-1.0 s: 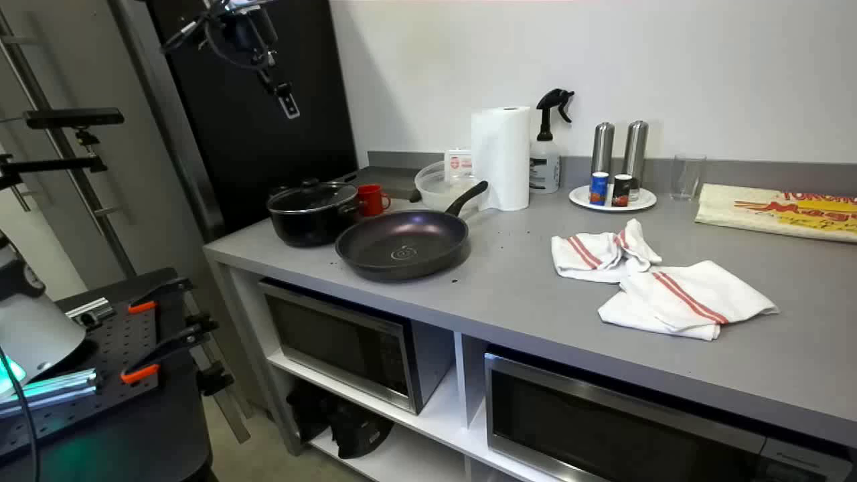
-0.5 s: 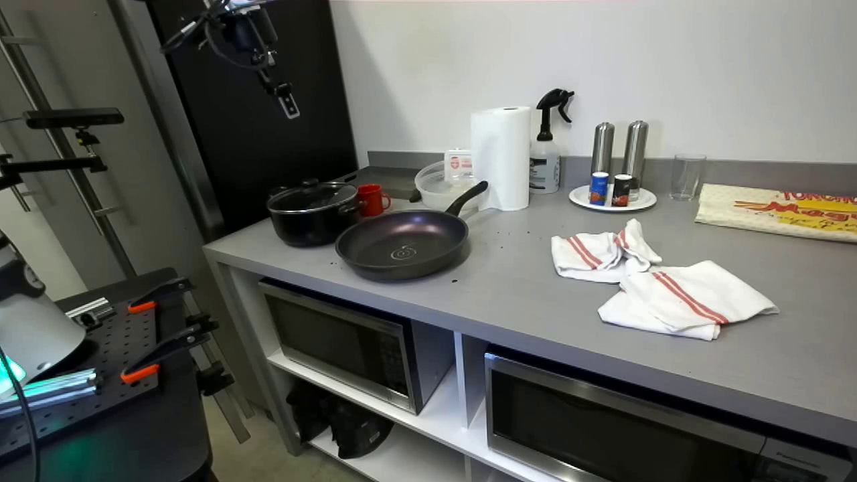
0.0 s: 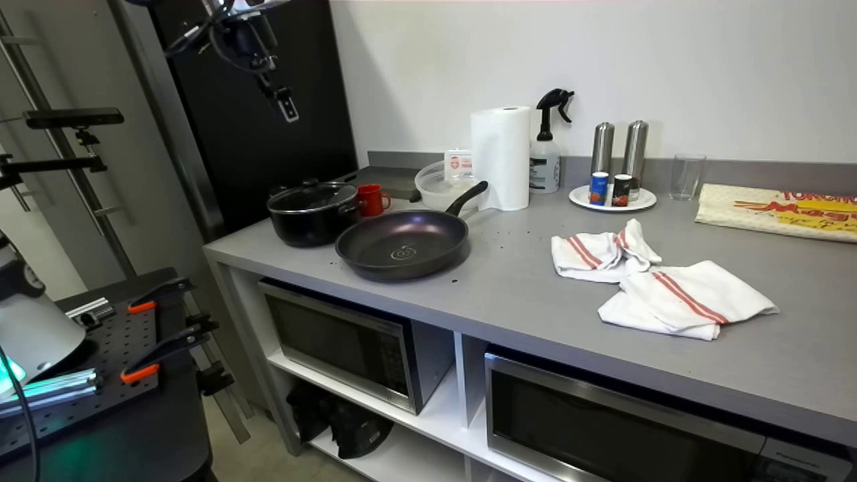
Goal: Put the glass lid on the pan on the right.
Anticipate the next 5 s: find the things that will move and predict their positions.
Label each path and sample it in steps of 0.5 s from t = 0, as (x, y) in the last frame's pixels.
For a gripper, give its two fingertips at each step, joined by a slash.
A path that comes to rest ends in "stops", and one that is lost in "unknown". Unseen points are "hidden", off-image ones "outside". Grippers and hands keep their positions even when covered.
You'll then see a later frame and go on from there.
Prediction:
glass lid with black knob: (312, 197) (312, 197) (312, 197) (312, 197) (312, 197) (312, 197) (312, 197) (312, 197) (311, 196) (305, 182) (307, 172)
gripper: (297, 120)/(286, 116) (300, 122)/(285, 120) (314, 130)/(295, 130) (324, 143)/(302, 143) (319, 160)/(296, 159) (318, 176)/(294, 175) (320, 185)/(298, 183) (319, 185)/(305, 184) (318, 184)/(305, 183) (310, 167)/(296, 167) (308, 156)/(294, 157)

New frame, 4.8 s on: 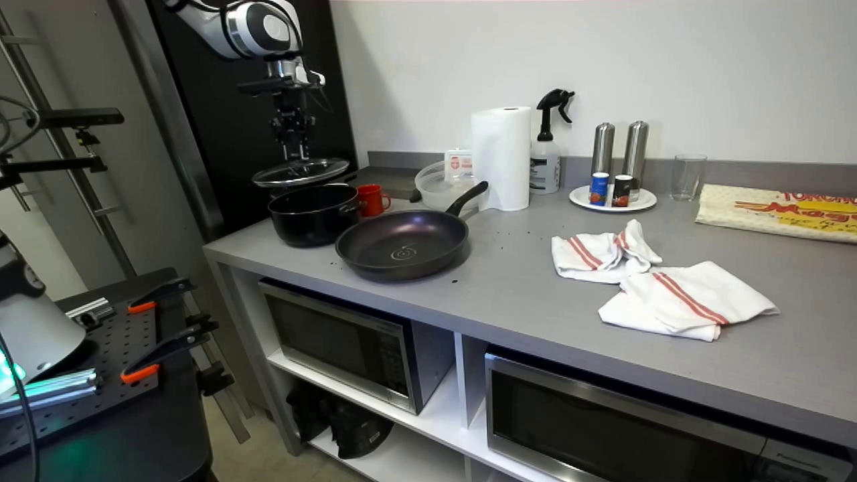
glass lid with black knob: (301, 171) (315, 174) (334, 183) (343, 191) (353, 200) (363, 210) (379, 217) (393, 223) (400, 232) (400, 238) (399, 242)
gripper: (307, 157)/(293, 158) (319, 160)/(306, 161) (340, 170)/(328, 169) (349, 178)/(339, 174) (358, 187)/(349, 182) (367, 199)/(357, 194) (381, 209)/(371, 203) (398, 211)/(387, 206) (406, 223)/(394, 217) (406, 231)/(394, 226) (405, 231)/(393, 227)

